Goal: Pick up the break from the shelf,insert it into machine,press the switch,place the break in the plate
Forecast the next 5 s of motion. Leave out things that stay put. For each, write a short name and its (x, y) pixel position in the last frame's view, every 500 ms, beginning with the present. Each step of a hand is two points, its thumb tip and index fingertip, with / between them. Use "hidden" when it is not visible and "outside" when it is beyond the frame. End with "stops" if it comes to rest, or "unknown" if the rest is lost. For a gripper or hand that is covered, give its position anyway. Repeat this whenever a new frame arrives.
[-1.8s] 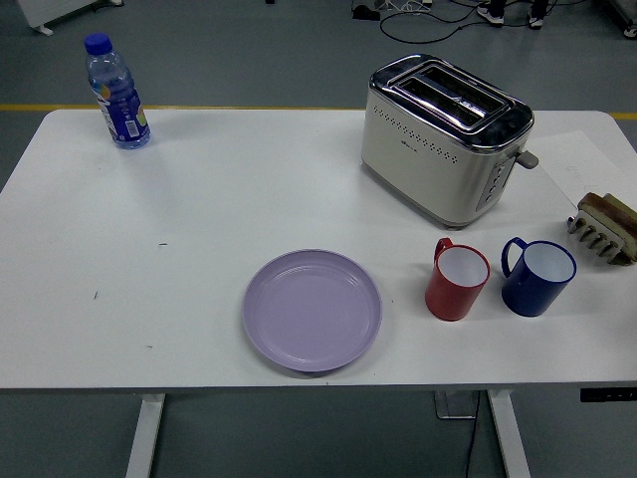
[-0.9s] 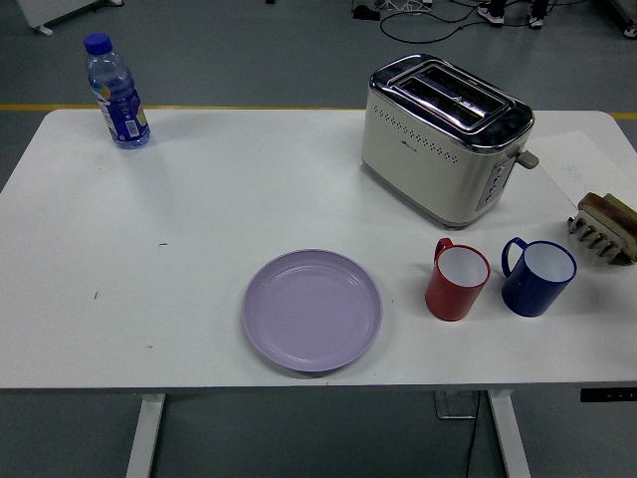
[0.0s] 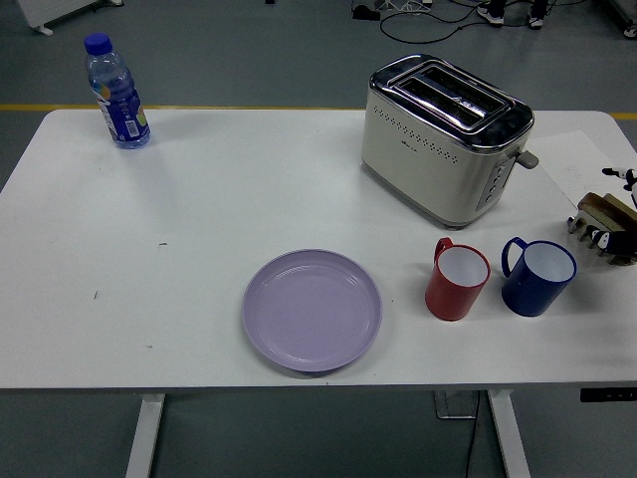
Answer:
slice of bread: (608, 228) (608, 228) (608, 228) (608, 227) (611, 210) (621, 144) (604, 54) (506, 30) (465, 40) (459, 55) (459, 71)
white and black robot hand: (587, 228)/(603, 171) (591, 221)/(608, 166) (590, 220)/(600, 182) (592, 214)/(600, 191) (612, 187)/(618, 169) outside (631, 3)/(635, 0) (525, 1)/(531, 0) (472, 3)/(482, 0) (462, 13)/(470, 4) (462, 33)/(465, 17)

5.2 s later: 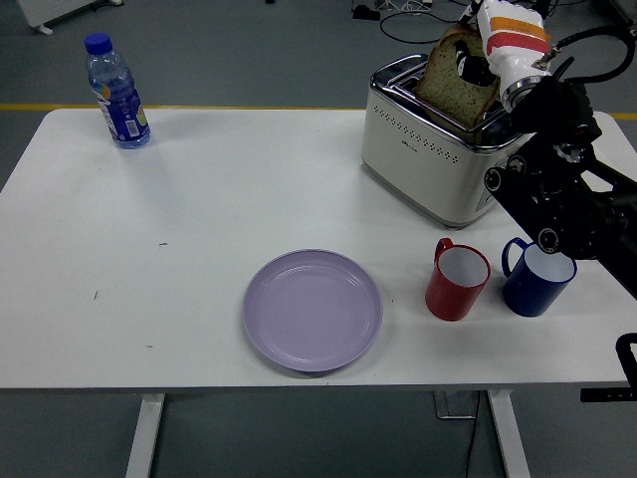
slice of bread: (458, 78) (454, 89) (442, 106) (442, 106) (442, 106) (442, 106) (442, 106) (442, 106) (443, 108) (442, 110) (441, 115)
white and black robot hand: (460, 42)/(462, 24) (456, 64)/(451, 27) (447, 69)/(466, 1) (544, 15)/(582, 0) (603, 48)/(599, 24) (562, 128)/(549, 116) (544, 165)/(530, 155) (535, 173)/(522, 163) (534, 175)/(520, 165) (537, 170)/(524, 161) (536, 178)/(524, 171)

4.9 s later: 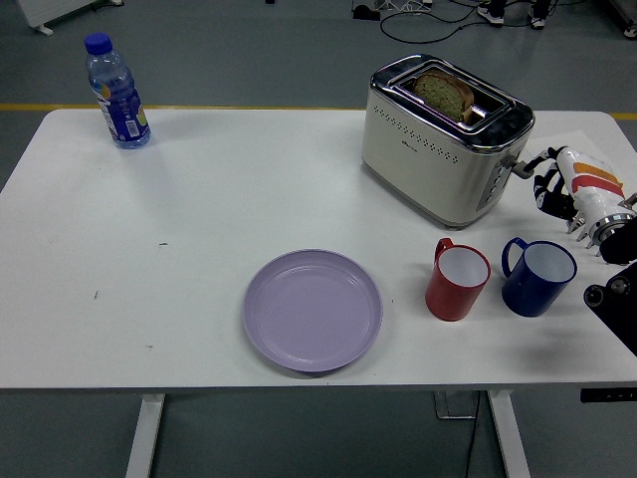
slice of bread: (441, 114) (439, 122) (442, 104) (442, 104) (442, 104) (442, 104) (442, 104) (442, 104) (442, 104) (443, 102) (444, 95)
white and black robot hand: (538, 177)/(525, 169) (532, 183)/(521, 176) (570, 132)/(559, 121) (542, 90)/(541, 56) (463, 85)/(480, 29) (428, 83)/(448, 35) (421, 89)/(440, 44) (428, 86)/(445, 45) (436, 88)/(448, 57) (442, 87)/(451, 62) (446, 75)/(453, 52)

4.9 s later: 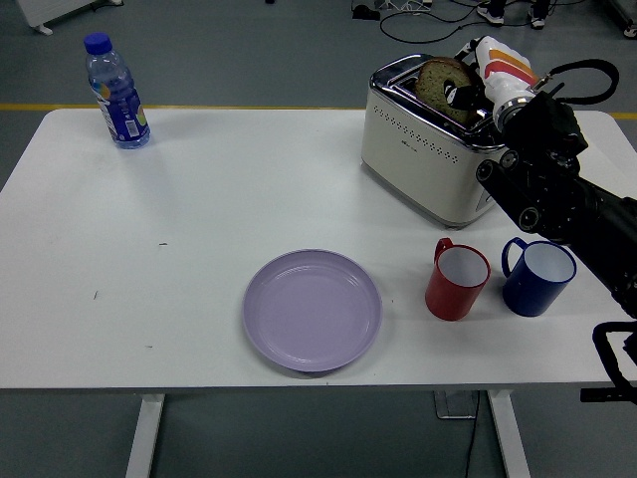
slice of bread: (445, 101) (441, 71) (442, 31) (424, 19) (373, 79) (326, 197) (305, 278) (296, 297) (290, 298) (287, 285) (286, 277)
white and black robot hand: (447, 83)/(454, 60) (443, 44)/(451, 20) (451, 11)/(461, 2) (437, 0)/(447, 0) (385, 47)/(393, 29) (333, 160)/(338, 135) (308, 241)/(311, 220) (300, 261)/(303, 240) (294, 263)/(296, 242) (297, 256)/(297, 232) (300, 252)/(294, 222)

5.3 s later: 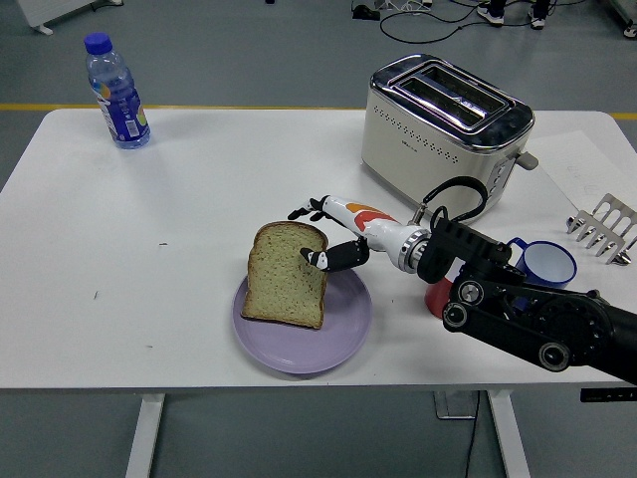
white and black robot hand: (302, 251)/(290, 217) (303, 233)/(291, 184) (329, 120)/(314, 74) (485, 23)/(485, 7) outside outside outside outside outside outside outside

